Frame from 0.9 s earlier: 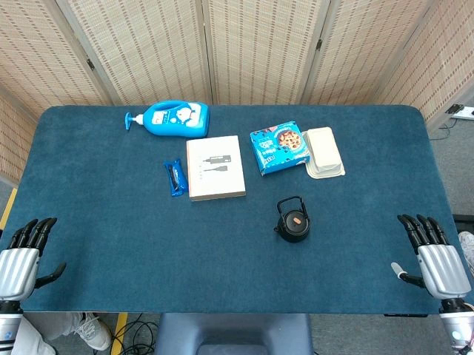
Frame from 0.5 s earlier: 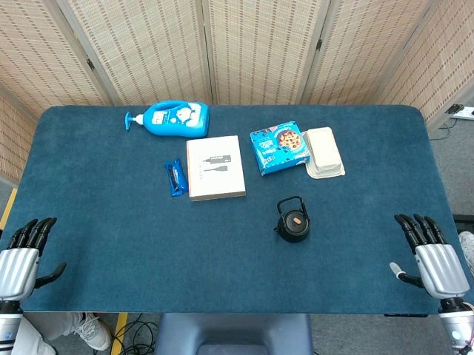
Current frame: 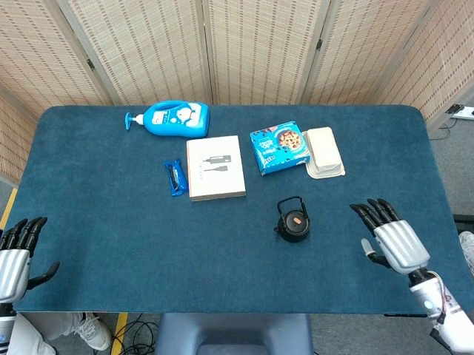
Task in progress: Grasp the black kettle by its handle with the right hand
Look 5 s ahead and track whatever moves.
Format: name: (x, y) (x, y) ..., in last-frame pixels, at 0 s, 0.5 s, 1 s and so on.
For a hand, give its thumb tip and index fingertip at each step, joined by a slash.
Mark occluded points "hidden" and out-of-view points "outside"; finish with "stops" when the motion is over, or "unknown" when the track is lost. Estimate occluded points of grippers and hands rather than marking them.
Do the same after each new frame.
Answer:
left robot hand: (58, 263)/(46, 218) (50, 266)/(37, 221) (50, 269)/(37, 224) (53, 269)/(40, 226) (55, 270)/(43, 227) (55, 271)/(43, 228) (55, 272)/(43, 230) (55, 273)/(43, 232) (55, 274)/(43, 234) stops
right robot hand: (364, 241)/(351, 206) (315, 213)/(295, 188) (296, 205)/(278, 183) (287, 204)/(271, 186) (288, 206)/(272, 189) (298, 224)/(279, 203) (310, 250)/(290, 216) (316, 260)/(300, 226) (312, 261)/(301, 232) (310, 260)/(300, 235) (310, 261)/(299, 237)

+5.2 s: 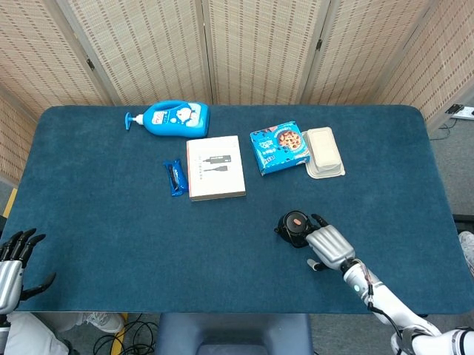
black kettle: (295, 229) (295, 229) (294, 228) (294, 228) (294, 229) (298, 234) (296, 235) (297, 234) (307, 235) stops
right robot hand: (310, 261)/(299, 237) (309, 263)/(299, 241) (307, 262)/(298, 245) (303, 257)/(298, 242) (302, 258)/(295, 238) (301, 255)/(295, 235) (301, 249)/(296, 230) (303, 246)/(302, 227) (306, 244)/(309, 225) (304, 241)/(312, 224) (303, 233)/(310, 222)

